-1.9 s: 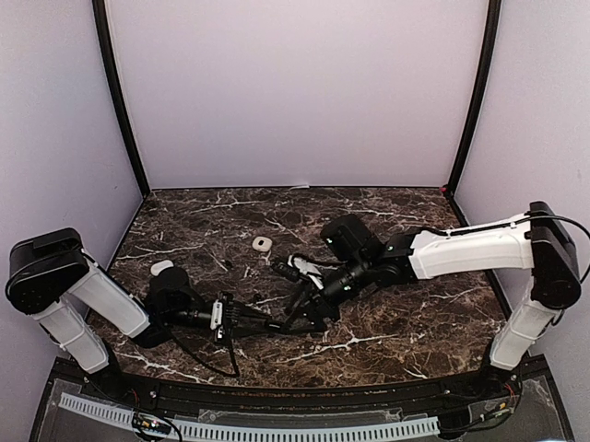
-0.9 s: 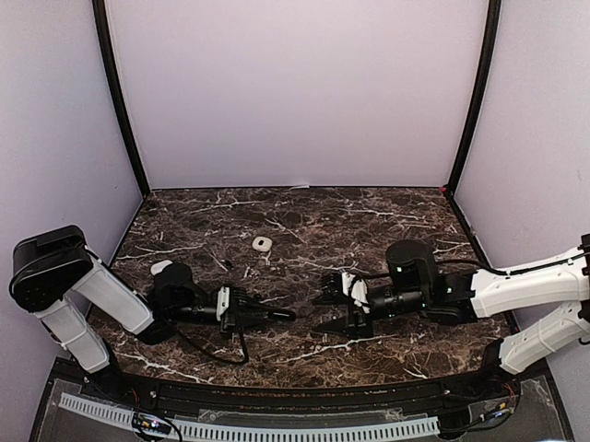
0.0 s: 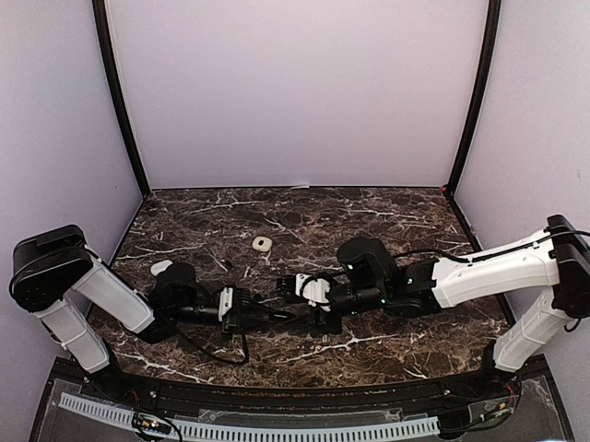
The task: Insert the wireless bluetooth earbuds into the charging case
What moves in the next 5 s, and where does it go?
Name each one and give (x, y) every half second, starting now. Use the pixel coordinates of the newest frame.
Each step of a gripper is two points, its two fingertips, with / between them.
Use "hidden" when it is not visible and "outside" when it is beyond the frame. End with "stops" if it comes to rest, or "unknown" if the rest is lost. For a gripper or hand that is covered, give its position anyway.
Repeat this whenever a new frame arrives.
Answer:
black charging case: (283, 317) (284, 316) (285, 315) (278, 305) (242, 264) (218, 244) (211, 242) (212, 243) (213, 244) (216, 247) (223, 251)
robot's left gripper: (274, 313)/(274, 322) (274, 313)/(273, 322) (275, 314)/(274, 323) (270, 304)/(270, 313) (233, 262)/(236, 269) (205, 249)/(211, 253) (204, 251)/(210, 255) (205, 251)/(210, 255) (206, 252)/(211, 256) (209, 255)/(215, 260) (217, 262)/(222, 267)
robot's right gripper: (286, 326)/(286, 303) (286, 321)/(288, 303) (294, 294)/(299, 279) (306, 286)/(313, 271) (290, 306)/(296, 288) (270, 309)/(278, 295) (265, 304)/(270, 291) (257, 303)/(259, 291) (258, 304)/(259, 295) (262, 304)/(262, 299) (279, 306)/(280, 302)

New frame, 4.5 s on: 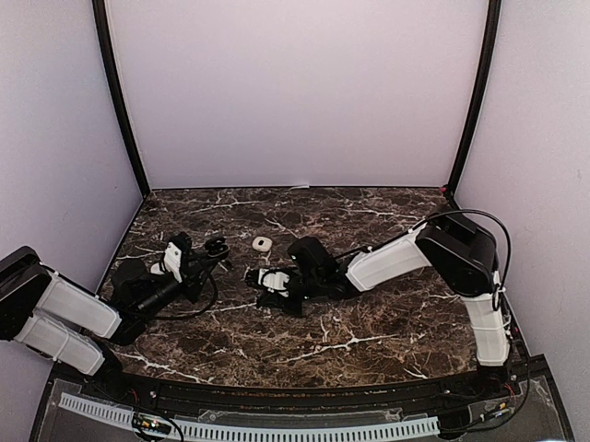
black charging case: (217, 247) (224, 252) (231, 257) (233, 257) (228, 251) (225, 249) (223, 249) (220, 248) (219, 248) (223, 251) (230, 256)
robot's left gripper: (210, 255)/(215, 260) (218, 263)/(222, 269) (227, 267)/(230, 273) (226, 266)/(230, 272) (220, 258)/(224, 263) (219, 258)/(223, 263) (215, 257)/(220, 262) (213, 256)/(218, 261) (213, 256)/(218, 261) (213, 256)/(218, 261) (221, 263)/(226, 269)
robot's right gripper: (263, 304)/(263, 299) (280, 305)/(281, 301) (293, 303)/(295, 297) (277, 308)/(279, 296) (263, 306)/(266, 293) (255, 308)/(257, 294) (251, 310)/(253, 295) (243, 313)/(244, 302) (248, 312)/(249, 300) (250, 309)/(250, 303) (270, 306)/(271, 302)

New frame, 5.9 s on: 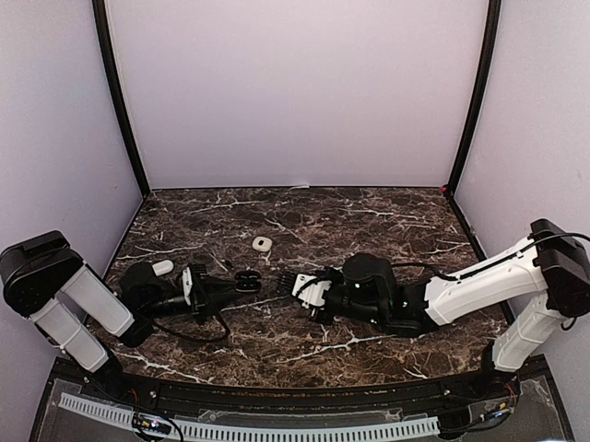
black charging case: (248, 281) (255, 287) (258, 291) (258, 290) (259, 291) (260, 291) (261, 291) (261, 292) (261, 292) (265, 297) (268, 302)
robot's left gripper: (239, 285)/(241, 293) (246, 291)/(247, 299) (248, 294)/(249, 302) (249, 293)/(250, 302) (250, 294)/(251, 302) (250, 294)/(252, 303) (251, 294)/(252, 302) (251, 294)/(253, 302) (251, 295)/(253, 303) (256, 297)/(257, 305) (258, 303)/(258, 312)
robot's right gripper: (287, 290)/(289, 284) (280, 295)/(281, 288) (282, 295)/(283, 288) (283, 296)/(285, 290) (282, 299)/(284, 294) (283, 299)/(287, 294) (284, 300)/(287, 296) (304, 309)/(306, 305) (305, 323)/(305, 319) stops

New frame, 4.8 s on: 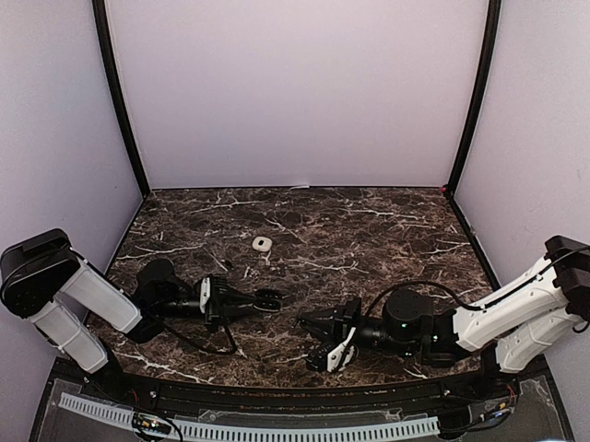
black charging case: (268, 300) (267, 309) (266, 321) (264, 321) (261, 314) (259, 305) (262, 301) (270, 296) (269, 291) (268, 287) (271, 293)
robot's left gripper: (258, 302)/(258, 311) (258, 306)/(258, 315) (257, 320)/(257, 329) (253, 319)/(254, 328) (251, 312)/(252, 321) (248, 303)/(250, 312) (252, 298)/(254, 307) (258, 294)/(260, 303) (262, 291)/(264, 299) (258, 288)/(260, 295) (260, 294)/(261, 301)
robot's right gripper: (301, 323)/(301, 319) (302, 323)/(302, 319) (304, 322)/(304, 318) (308, 321)/(309, 316) (301, 296)/(302, 292) (302, 288)/(305, 285) (305, 290)/(309, 287) (313, 291)/(316, 288) (333, 287)/(337, 284) (332, 323)/(335, 321) (325, 323)/(340, 313)

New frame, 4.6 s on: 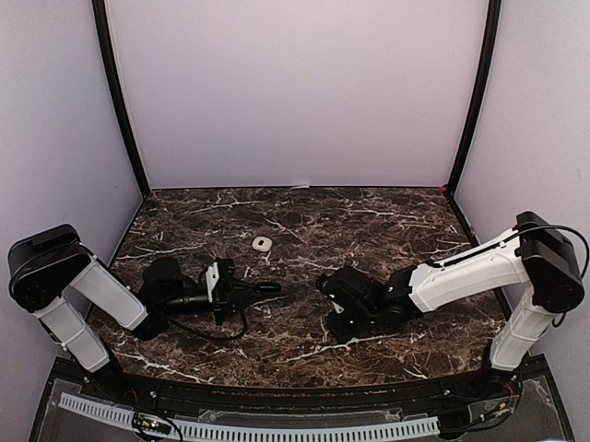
black charging case: (268, 288) (273, 294) (277, 301) (278, 305) (279, 307) (279, 305) (278, 304) (276, 303) stops
robot's left gripper: (259, 289)/(260, 296) (261, 297)/(262, 304) (267, 299)/(267, 307) (270, 305)/(269, 312) (272, 307)/(270, 315) (273, 313)/(271, 320) (270, 307)/(268, 314) (264, 304)/(263, 311) stops
robot's right gripper: (331, 325)/(335, 322) (323, 319)/(338, 307) (293, 316)/(303, 295) (279, 315)/(287, 292) (278, 306)/(286, 288) (293, 280)/(305, 266) (327, 301)/(335, 288) (341, 316)/(348, 304) (341, 325)/(346, 314) (331, 332)/(335, 321) (330, 330)/(332, 323)

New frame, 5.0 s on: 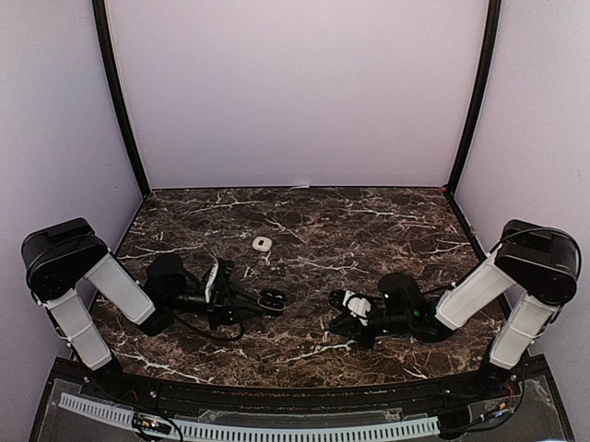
black charging case: (273, 301) (277, 302) (280, 304) (280, 302) (271, 292) (262, 282) (258, 279) stops
robot's left gripper: (263, 304)/(262, 311) (265, 305)/(264, 311) (271, 306)/(270, 312) (270, 308)/(270, 313) (261, 295)/(262, 301) (252, 286)/(254, 291) stops
robot's right gripper: (331, 330)/(333, 323) (334, 324)/(336, 318) (326, 315)/(328, 308) (328, 317)/(331, 310) (317, 309)/(324, 300) (314, 317)/(322, 307) (324, 328)/(330, 317) (326, 332)/(331, 323) (327, 330)/(330, 325) (313, 306)/(316, 302) (279, 282)/(282, 278)

